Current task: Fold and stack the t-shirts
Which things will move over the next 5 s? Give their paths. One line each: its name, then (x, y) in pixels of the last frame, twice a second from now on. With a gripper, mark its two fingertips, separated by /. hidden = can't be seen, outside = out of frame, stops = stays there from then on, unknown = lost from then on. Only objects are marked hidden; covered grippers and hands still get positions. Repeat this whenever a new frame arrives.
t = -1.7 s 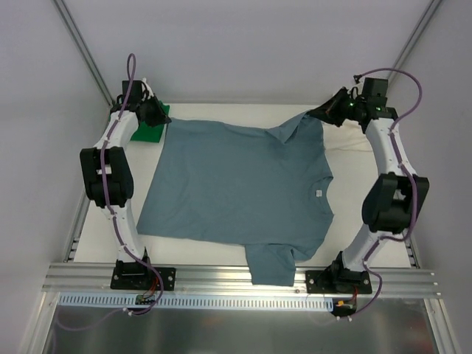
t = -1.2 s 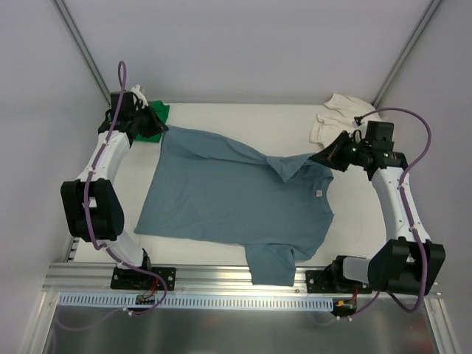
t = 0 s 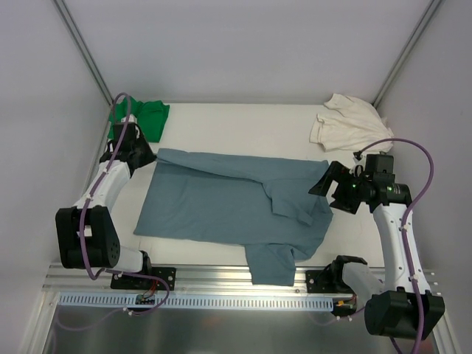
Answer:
blue-gray t-shirt: (239, 205) (239, 205) (239, 205) (240, 202) (245, 186) (247, 168) (244, 170) (240, 176) stops
robot's left gripper: (153, 156)/(154, 156) (131, 176)/(152, 161) (179, 196)/(198, 186) (185, 206)/(204, 194) (196, 180)/(213, 167) (198, 161)/(216, 149) (188, 188)/(208, 178) (179, 182)/(200, 173) (170, 181)/(191, 178) (171, 188)/(192, 183) (171, 191)/(191, 186)
robot's right gripper: (311, 191)/(331, 204) (308, 190)/(328, 202) (292, 207)/(309, 220) (285, 200)/(301, 216) (283, 178)/(297, 195) (300, 144)/(313, 160) (309, 153)/(324, 170) (301, 185)/(319, 199) (294, 227)/(312, 240) (287, 242)/(292, 247) (276, 219)/(276, 219)

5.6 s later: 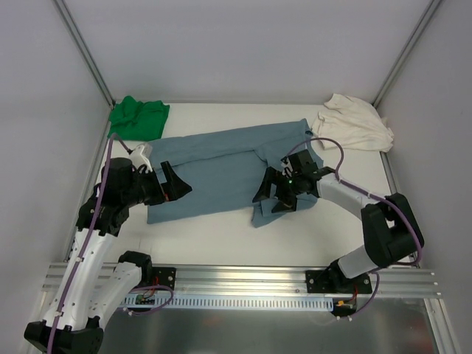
robot's right gripper: (254, 201)/(272, 210) (264, 212)/(271, 215) (262, 216)/(271, 220) (259, 210)/(269, 214) (259, 209)/(269, 213) (264, 212)/(266, 212) (256, 208)/(270, 213) (259, 210)/(269, 214) (261, 210)/(270, 213) (266, 213)/(266, 213) (270, 211)/(270, 211)

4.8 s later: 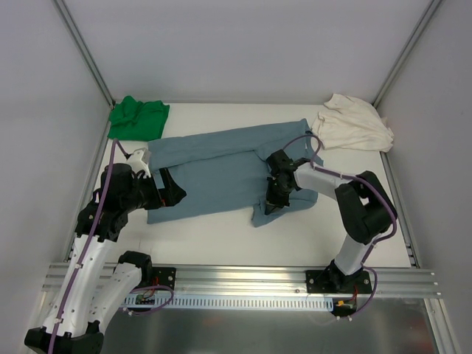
robot's left gripper: (162, 195)/(185, 192) (162, 195)/(185, 192) (162, 195)/(185, 192) (162, 195)/(185, 192) (162, 195)/(185, 192) (162, 195)/(185, 192) (162, 196)/(185, 193) (165, 207)/(188, 202) (146, 210)/(173, 203) (147, 222)/(173, 215) (149, 227)/(173, 219)
robot's right gripper: (267, 212)/(267, 212) (273, 204)/(280, 205) (264, 212)/(279, 213) (257, 211)/(271, 211) (260, 212)/(273, 212) (268, 213)/(268, 213) (270, 212)/(270, 212) (280, 206)/(280, 206) stops

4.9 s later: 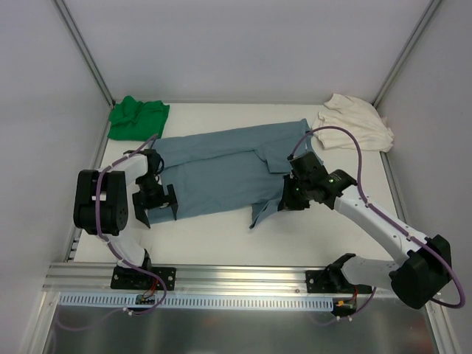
blue-gray t-shirt: (236, 172) (236, 172) (236, 172) (236, 171) (235, 168) (237, 162) (236, 159) stops
robot's left gripper: (150, 226)/(175, 219) (143, 226)/(167, 218) (155, 223)/(164, 219) (158, 217)/(159, 216) (156, 201)/(157, 200) (157, 183)/(158, 183) (155, 175)/(156, 174) (156, 166)/(157, 165) (141, 168)/(158, 160) (131, 156)/(149, 146) (155, 171)/(168, 161)
robot's right gripper: (280, 208)/(280, 208) (281, 208)/(281, 208) (282, 208)/(282, 208) (282, 208)/(282, 208) (297, 187)/(297, 187) (298, 152)/(298, 152) (295, 133)/(295, 133) (292, 144)/(310, 156) (292, 140)/(311, 152) (282, 154)/(301, 164) (283, 154)/(302, 164)

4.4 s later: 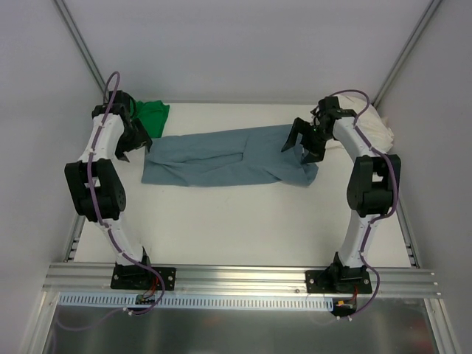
robot's left gripper: (130, 160)/(148, 151) (151, 168)/(166, 158) (150, 164)/(163, 154) (145, 162)/(158, 151) (153, 160)/(154, 160) (152, 160)/(153, 159) (144, 150)/(144, 150) (138, 160)/(152, 151) (142, 142)/(162, 131) (149, 162)/(171, 152) (152, 172)/(174, 163)
robot's right gripper: (284, 151)/(303, 162) (283, 153)/(302, 163) (282, 155)/(301, 165) (281, 154)/(300, 165) (281, 154)/(300, 164) (281, 156)/(299, 167) (280, 163)/(298, 173) (280, 161)/(298, 172) (273, 158)/(289, 170) (290, 149)/(308, 161) (311, 138)/(328, 152)

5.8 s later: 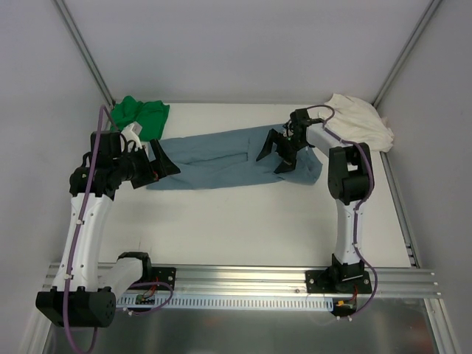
blue-gray t-shirt: (239, 157) (255, 158) (260, 159) (260, 160) (262, 159) (259, 184) (257, 201) (257, 201) (255, 197) (250, 186) (246, 180)
robot's left gripper: (159, 177)/(179, 169) (157, 177)/(178, 169) (166, 173)/(191, 170) (185, 175)/(204, 191) (191, 176)/(208, 191) (190, 227)/(212, 237) (223, 247)/(247, 254) (227, 205)/(245, 218) (217, 211)/(236, 224) (219, 202)/(240, 218) (217, 203)/(239, 218)
robot's right gripper: (258, 161)/(274, 173) (286, 151)/(301, 165) (296, 142)/(310, 158) (286, 162)/(301, 174) (295, 196)/(309, 204) (297, 200)/(312, 207) (295, 198)/(312, 208) (285, 152)/(301, 166) (275, 155)/(291, 168) (256, 127)/(267, 143) (251, 114)/(259, 129)

